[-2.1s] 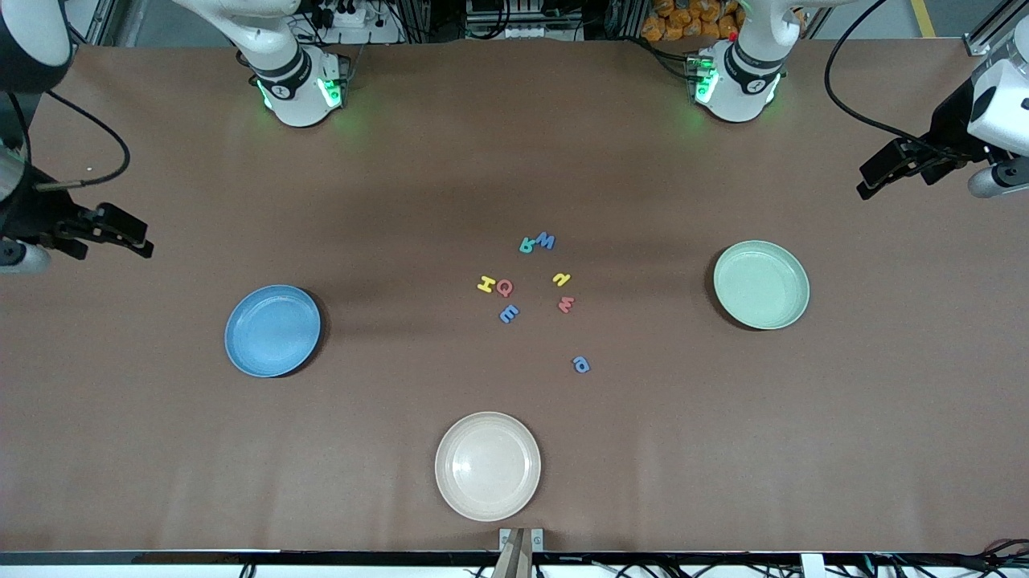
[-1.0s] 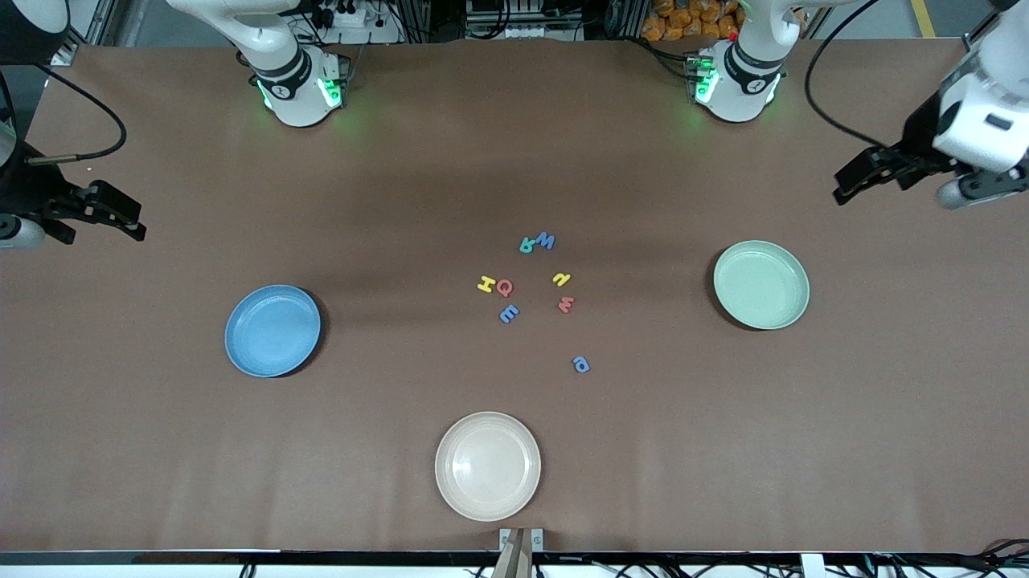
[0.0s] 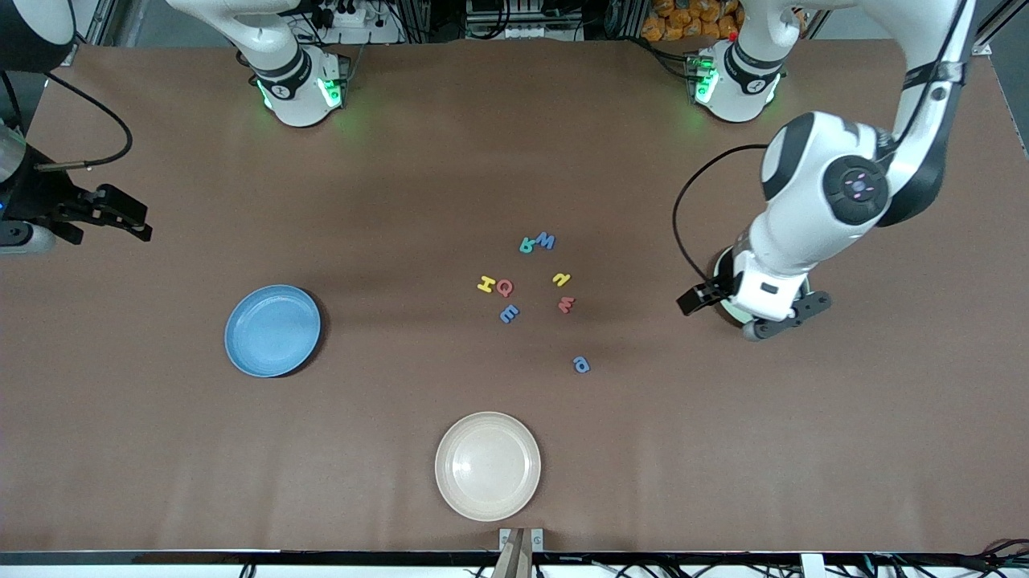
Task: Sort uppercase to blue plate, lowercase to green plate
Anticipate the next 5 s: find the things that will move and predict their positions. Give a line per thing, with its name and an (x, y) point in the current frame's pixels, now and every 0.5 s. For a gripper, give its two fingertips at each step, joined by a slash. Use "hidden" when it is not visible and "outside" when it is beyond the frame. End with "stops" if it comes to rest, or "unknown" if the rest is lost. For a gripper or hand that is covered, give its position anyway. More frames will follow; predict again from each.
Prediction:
robot's left gripper: (687, 311)/(730, 291) (636, 329)/(677, 307) (616, 354)/(657, 332) (595, 367)/(633, 347) (576, 373)/(614, 354) (568, 377)/(606, 359) (567, 377)/(601, 360) (571, 375)/(593, 364) (569, 373)/(587, 363) stops
robot's right gripper: (85, 239)/(148, 236) (131, 264)/(188, 261) (156, 282)/(210, 279) (178, 297)/(227, 295) (205, 305)/(252, 304) (271, 310)/(316, 312) (324, 300)/(368, 306) (403, 279)/(444, 288) (453, 266)/(494, 262) (462, 278)/(491, 254) (475, 293)/(491, 265)

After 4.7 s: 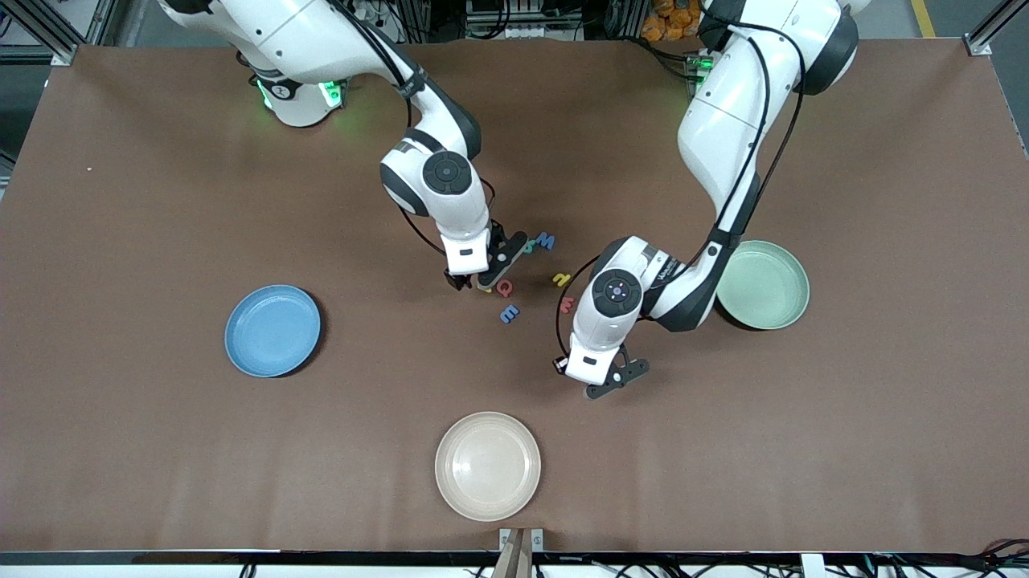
yellow letter H: (486, 284) (486, 284) (486, 284) (486, 284) hidden hidden hidden hidden (258, 317) (267, 329) (267, 329)
robot's left gripper: (573, 371)/(584, 366) (575, 373)/(586, 367) (601, 369)/(613, 364) (656, 345)/(668, 343) (726, 315)/(740, 314) (741, 303)/(763, 301) (701, 303)/(740, 301) (606, 284)/(644, 295) (578, 290)/(609, 305) (562, 290)/(590, 305) (554, 296)/(579, 310)
robot's right gripper: (467, 284)/(492, 257) (478, 296)/(491, 269) (480, 297)/(492, 272) (479, 296)/(491, 272) (479, 293)/(485, 281) (412, 288)/(421, 276) (291, 289)/(304, 278) (236, 302)/(251, 294) (243, 318)/(261, 309) (217, 328)/(259, 310) (160, 313)/(213, 294)

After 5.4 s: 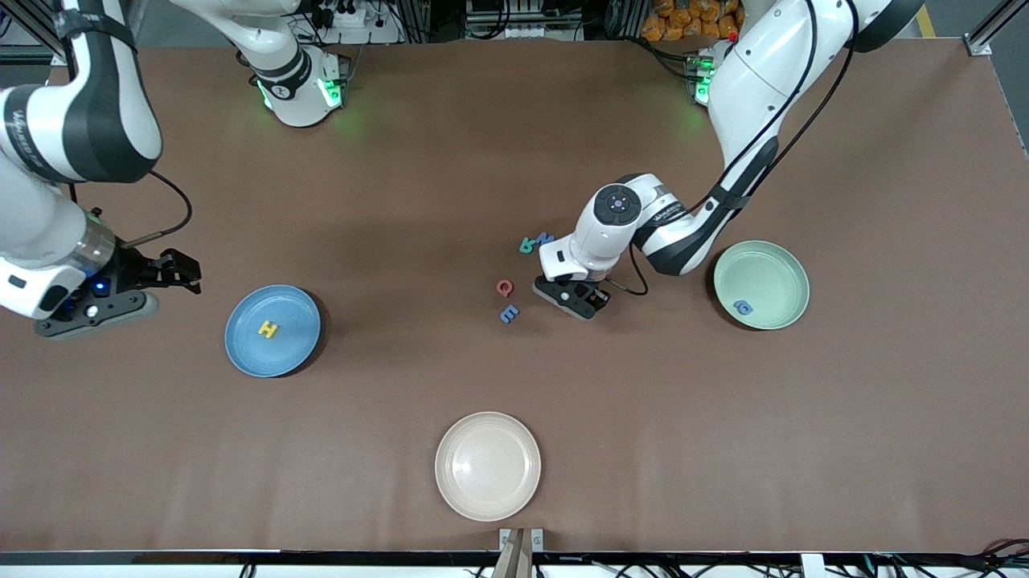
robot's left gripper: (553, 296)/(577, 310) (552, 296)/(572, 308) (557, 299)/(573, 309) (561, 304)/(571, 310) (577, 312)/(588, 318) (668, 310)/(679, 317) (764, 291)/(776, 297) (752, 281)/(764, 287) (741, 281)/(767, 293) (676, 282)/(700, 300) (628, 277)/(653, 299)
robot's right gripper: (139, 307)/(197, 289) (127, 307)/(183, 292) (125, 307)/(178, 292) (181, 298)/(230, 289) (302, 296)/(348, 289) (409, 287)/(450, 276) (471, 277)/(507, 268) (492, 274)/(523, 265) (492, 282)/(521, 273) (494, 291)/(520, 283) (498, 293)/(513, 288)

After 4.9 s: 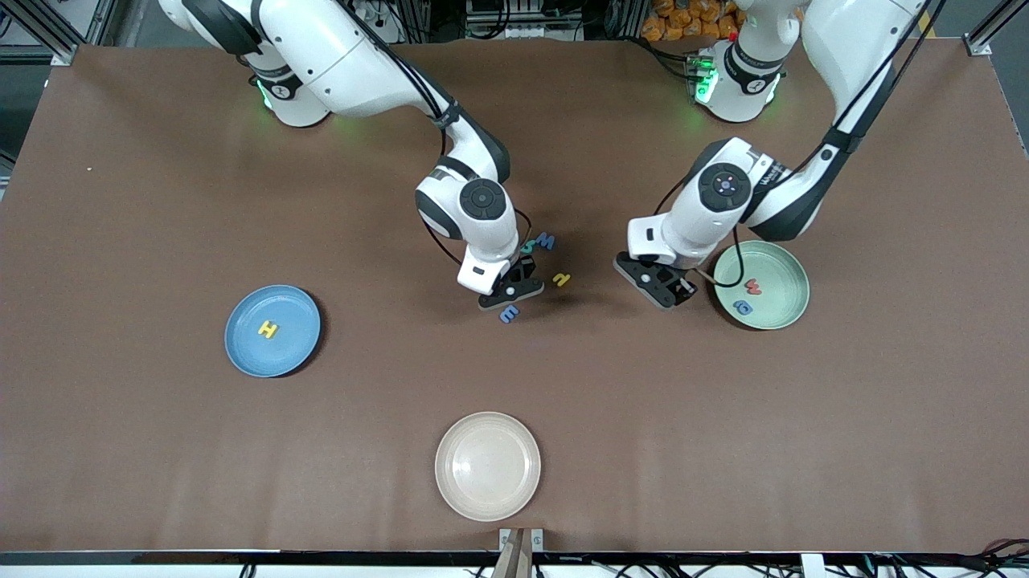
robot's left gripper: (634, 277)/(658, 300) (595, 268)/(620, 292) (579, 269)/(604, 294) (561, 264)/(586, 288) (552, 268)/(577, 291) (553, 271)/(576, 291) (556, 277)/(573, 291) (554, 282)/(566, 291) (555, 285)/(564, 293) (600, 300)/(610, 307) (722, 299)/(731, 308)
robot's right gripper: (498, 293)/(513, 288) (469, 300)/(485, 296) (342, 316)/(360, 311) (276, 316)/(292, 310) (235, 323)/(271, 312) (178, 321)/(231, 308) (165, 314)/(221, 300) (154, 300)/(211, 286) (130, 290)/(189, 278) (169, 293)/(225, 285) (282, 282)/(335, 281)

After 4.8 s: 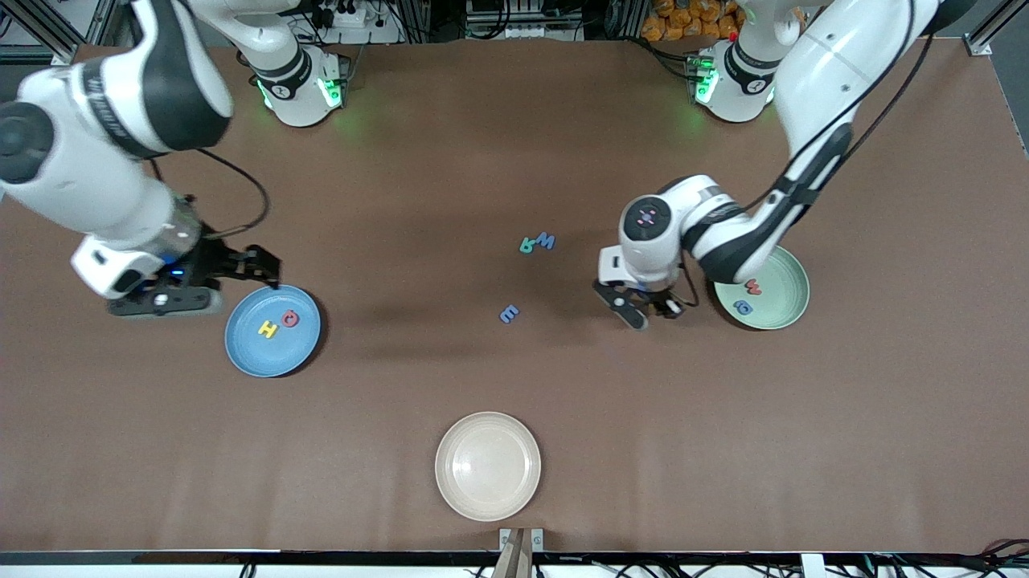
robot's left gripper: (656, 304)/(665, 312) (773, 289)/(783, 299) (757, 285)/(768, 295) (737, 279)/(762, 298) (699, 280)/(728, 296) (697, 290)/(728, 303) (694, 296)/(726, 306) (685, 296)/(717, 305) (678, 298)/(710, 307) (660, 298)/(686, 306) (611, 294)/(637, 303)
robot's right gripper: (225, 289)/(279, 285) (331, 270)/(382, 273) (416, 250)/(462, 260) (477, 232)/(518, 245) (503, 235)/(537, 247) (505, 242)/(534, 251) (509, 244)/(535, 253) (510, 246)/(533, 254) (517, 249)/(528, 253) (508, 257)/(520, 261) (449, 288)/(462, 292)

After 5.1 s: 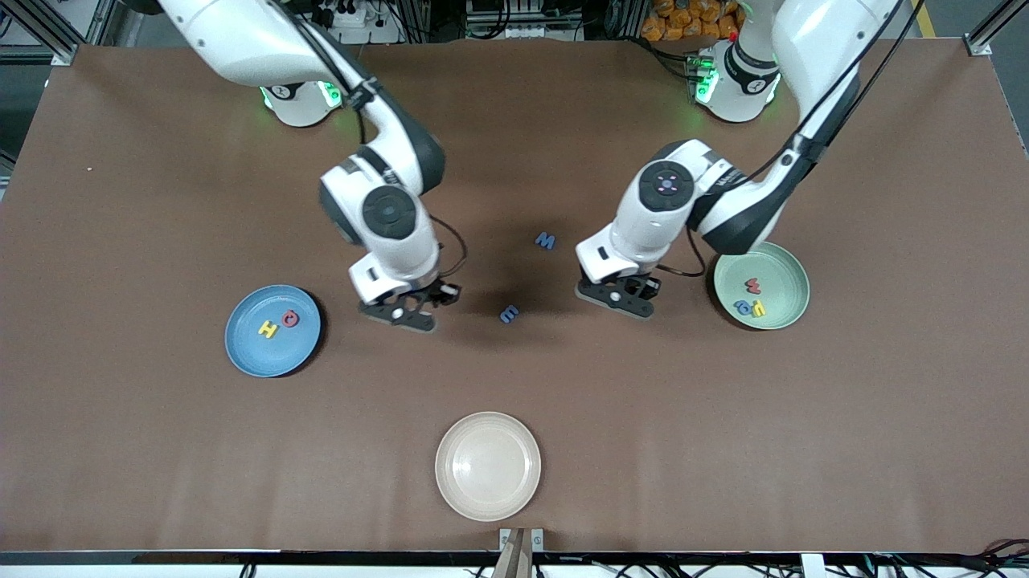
robot's left gripper: (596, 292)/(622, 301) (558, 297)/(585, 310) (552, 301)/(577, 315) (540, 292)/(563, 306) (521, 285)/(542, 299) (502, 298)/(524, 313) (500, 304)/(520, 321) (500, 303)/(518, 320) (502, 308)/(510, 317) (514, 322)/(523, 329) (618, 335)/(630, 340)
robot's right gripper: (424, 298)/(437, 302) (321, 327)/(335, 329) (266, 335)/(281, 335) (252, 352)/(265, 353) (245, 355)/(278, 357) (226, 343)/(273, 349) (201, 322)/(248, 331) (193, 319)/(240, 328) (193, 314)/(240, 323) (162, 293)/(215, 298) (157, 282)/(213, 285)

